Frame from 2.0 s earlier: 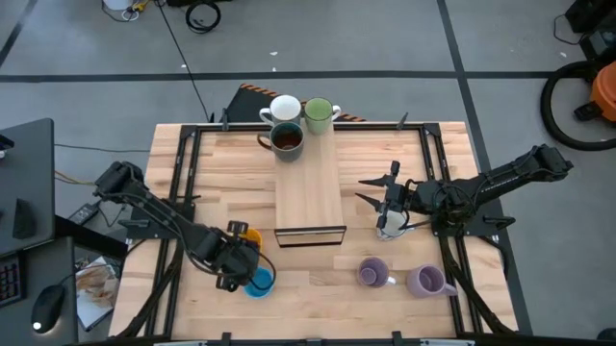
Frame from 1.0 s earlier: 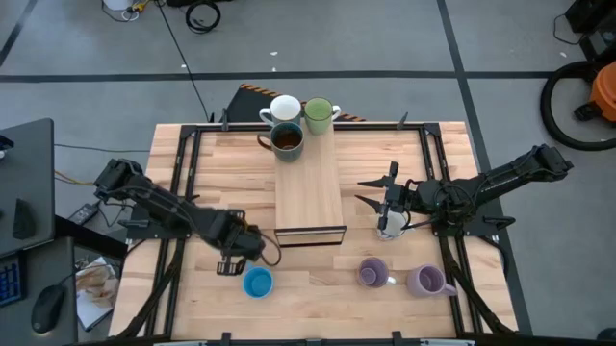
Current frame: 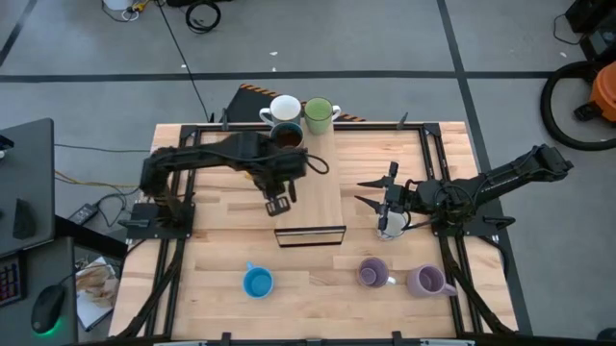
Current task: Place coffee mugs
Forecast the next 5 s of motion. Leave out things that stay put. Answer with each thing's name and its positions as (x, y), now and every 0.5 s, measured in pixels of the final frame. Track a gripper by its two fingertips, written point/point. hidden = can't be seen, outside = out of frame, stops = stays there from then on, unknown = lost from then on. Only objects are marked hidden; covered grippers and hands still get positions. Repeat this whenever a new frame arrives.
yellow mug: (263, 175) (276, 174) (280, 175) (284, 176) (286, 177) hidden hidden (286, 177) stops
robot's left gripper: (277, 188)/(278, 191) (289, 188)/(290, 191) (294, 188)/(295, 190) (294, 189)/(295, 192) (293, 187)/(295, 194) (293, 184)/(295, 193) (295, 175)/(297, 185) (275, 259)/(272, 269) (251, 290)/(245, 298) (248, 286)/(242, 292) (251, 283)/(244, 289)

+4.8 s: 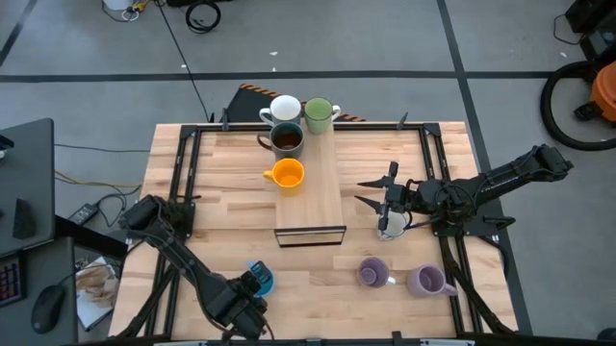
blue mug: (257, 281) (255, 274) (253, 267) (256, 250) (262, 226) (269, 206) (282, 205) (287, 206) hidden (289, 209) (289, 209)
robot's left gripper: (252, 284)/(245, 289) (249, 280)/(242, 285) (248, 283)/(247, 284) (247, 255)/(247, 257) (256, 221)/(255, 224) (271, 221)/(270, 223) (284, 221)/(284, 223) (286, 222)/(285, 224) (287, 219)/(284, 225) (285, 212)/(282, 223) (281, 207)/(278, 220)

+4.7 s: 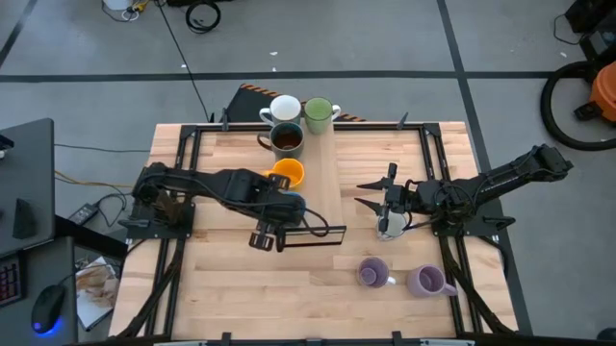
white patterned mug: (393, 225) (393, 225) (393, 225) (393, 225) (393, 225) hidden hidden hidden hidden (357, 150) hidden
robot's left gripper: (284, 210)/(281, 222) (279, 201)/(277, 214) (266, 201)/(265, 212) (263, 199)/(264, 209) (261, 192)/(263, 202) stops
robot's right gripper: (355, 198)/(357, 186) (355, 200)/(357, 188) (355, 204)/(356, 193) (349, 205)/(353, 195) (364, 221)/(366, 211) (389, 238)/(392, 226) (389, 239)/(391, 229) (390, 234)/(390, 230) (385, 198)/(385, 195) (354, 162)/(354, 160) (330, 158)/(329, 156)

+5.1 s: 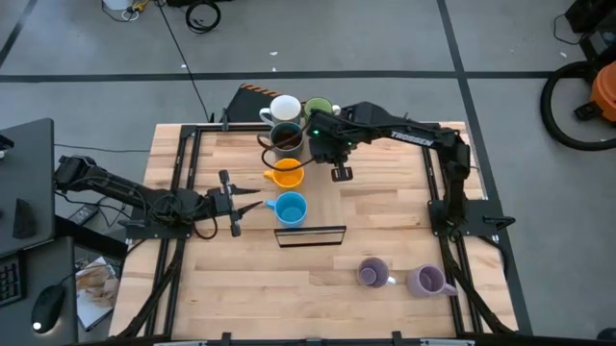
robot's right gripper: (328, 159)/(328, 157) (323, 160)/(322, 157) (323, 156)/(322, 152) (323, 156)/(322, 146) (322, 156)/(320, 144) (320, 154)/(318, 138) (319, 157)/(317, 140) (326, 181)/(325, 161) (352, 246)/(354, 227) (356, 274)/(363, 258) (361, 289)/(370, 274)

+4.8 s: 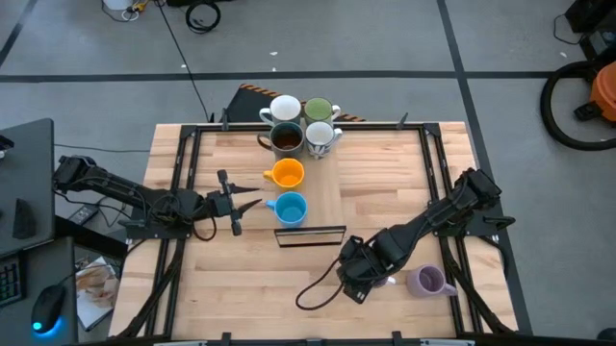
robot's right gripper: (359, 284)/(369, 269) (362, 294)/(370, 279) (363, 293)/(368, 283) (365, 290)/(366, 288) (367, 291)/(368, 288) (379, 261)/(379, 259) (376, 220)/(376, 217) (360, 190)/(360, 187) (335, 189)/(335, 186) (325, 187)/(325, 184) (322, 188)/(322, 183)

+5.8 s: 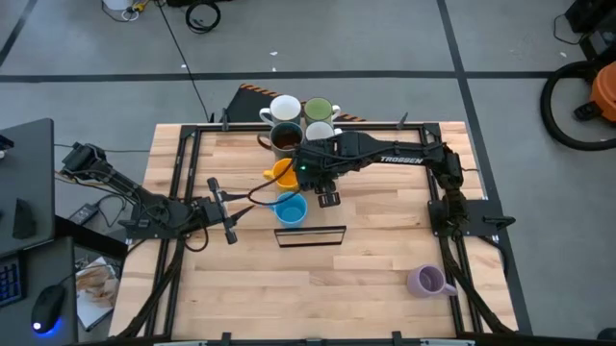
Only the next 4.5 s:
plain lilac mug: (429, 282) (429, 282) (429, 282) (429, 282) (429, 282) (429, 282) (429, 282) (429, 282) (429, 282) (410, 260)
robot's right gripper: (316, 186)/(313, 174) (312, 184)/(308, 169) (312, 179)/(308, 165) (312, 180)/(308, 165) (319, 183)/(317, 167) (351, 235)/(352, 218) (394, 272)/(401, 257) (417, 296)/(427, 284) (419, 293)/(425, 285) (401, 273)/(402, 271)

